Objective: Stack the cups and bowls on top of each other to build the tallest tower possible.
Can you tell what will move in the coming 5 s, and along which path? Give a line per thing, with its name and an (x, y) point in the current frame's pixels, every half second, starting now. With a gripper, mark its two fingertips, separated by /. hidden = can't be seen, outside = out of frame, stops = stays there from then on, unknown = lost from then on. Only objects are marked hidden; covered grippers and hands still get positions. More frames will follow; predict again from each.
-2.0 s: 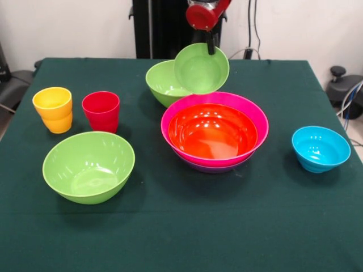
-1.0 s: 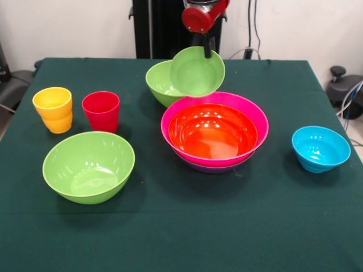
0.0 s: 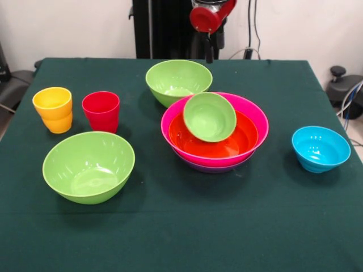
robot gripper: (210, 62)/(221, 49) (200, 65)/(221, 56) (164, 66)/(192, 64) (161, 67)/(188, 66) (166, 74)/(192, 74) (166, 81)/(191, 81) (164, 91)/(187, 92) (166, 102)/(189, 103) (165, 101)/(189, 102) (163, 96)/(186, 98) (154, 79)/(179, 81)

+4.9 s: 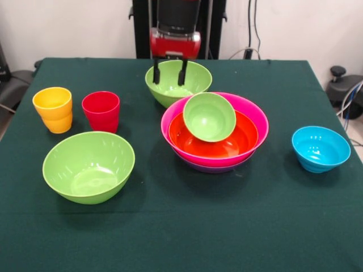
robot gripper: (156, 83)/(181, 85) (144, 65)/(170, 67) (130, 57)/(157, 60) (150, 64)/(177, 66) (164, 77)/(189, 77) (136, 72)/(161, 73) (115, 61)/(141, 64) (122, 61)/(149, 64) (142, 67)/(168, 68) (145, 72)/(171, 73) (134, 71)/(160, 73)

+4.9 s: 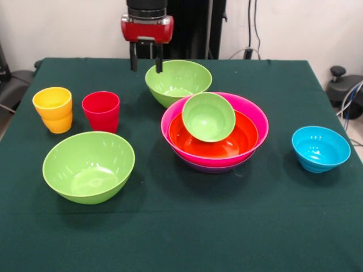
large green bowl: (178, 85) (178, 85) (178, 85) (178, 85) (176, 84) (176, 84) (176, 84) (171, 80) (167, 78) (169, 79) (178, 86)
robot gripper: (134, 71)/(159, 73) (134, 71)/(160, 73) (155, 80)/(179, 80) (150, 80)/(174, 79) (133, 75)/(158, 76) (130, 74)/(155, 76) (141, 82)/(165, 83) (137, 89)/(161, 90) (135, 95)/(159, 96) (134, 93)/(158, 94) (126, 85)/(151, 86)

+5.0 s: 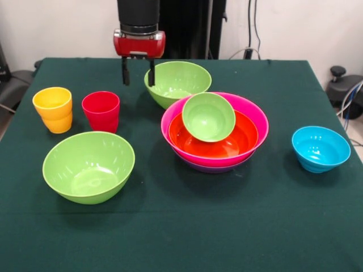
large green bowl: (178, 86) (178, 85) (181, 84) (183, 84) (185, 83) (186, 84) (187, 83) (193, 75) (198, 49) (210, 29) (221, 29)
robot gripper: (126, 85)/(151, 86) (133, 86)/(158, 87) (147, 92)/(170, 92) (150, 97)/(173, 97) (151, 98)/(171, 98) (153, 96)/(167, 96) (155, 94)/(167, 93) (160, 79)/(169, 78) (162, 48)/(171, 47) (172, 23)/(182, 22) (181, 26)/(192, 23)

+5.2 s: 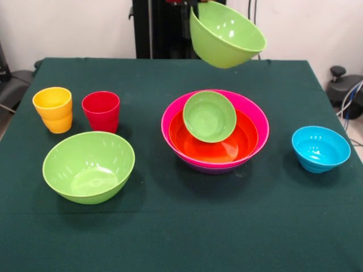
small green bowl: (210, 117) (210, 117) (210, 117) (210, 117) (210, 117) (211, 117) (212, 120) (210, 123) (201, 125) (199, 126) (208, 126)
large green bowl: (226, 35) (231, 59) (231, 65) (225, 47) (230, 60) (231, 83) (227, 94) (219, 101) (203, 103) (200, 104) (216, 105)
robot gripper: (187, 38)/(197, 34) (190, 63)/(201, 60) (189, 69)/(200, 67) (181, 51)/(193, 49) (187, 63)/(199, 62) (191, 88)/(202, 86) (188, 98)/(199, 96) (180, 104)/(192, 103) (165, 105)/(176, 104) (163, 107)/(174, 106) (178, 109)/(189, 108)

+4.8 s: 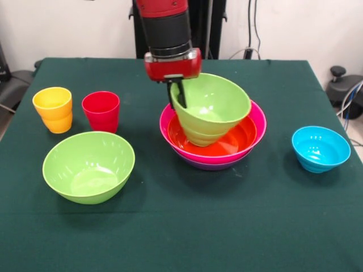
small green bowl: (204, 126) (214, 125) (199, 122) (191, 124) (192, 124) (192, 124) (193, 124) (193, 123) (193, 122) (193, 123) (190, 125)
large green bowl: (210, 104) (224, 105) (209, 103) (201, 104) (203, 104) (203, 104) (204, 103) (205, 103) (205, 103) (204, 102) (198, 102)
orange bowl: (212, 131) (212, 131) (212, 131) (205, 128) stops
pink bowl: (213, 127) (213, 127) (212, 127) (206, 124) stops
purple bowl: (211, 139) (211, 139) (210, 139) (204, 137) stops
robot gripper: (174, 109)/(185, 108) (185, 109)/(196, 108) (171, 107)/(181, 105) (163, 107)/(174, 105) (165, 105)/(176, 104) (165, 105)/(176, 104) (166, 104)/(177, 103) (167, 104)/(177, 103) (167, 104)/(177, 103) (166, 105)/(176, 104) (161, 110)/(171, 109)

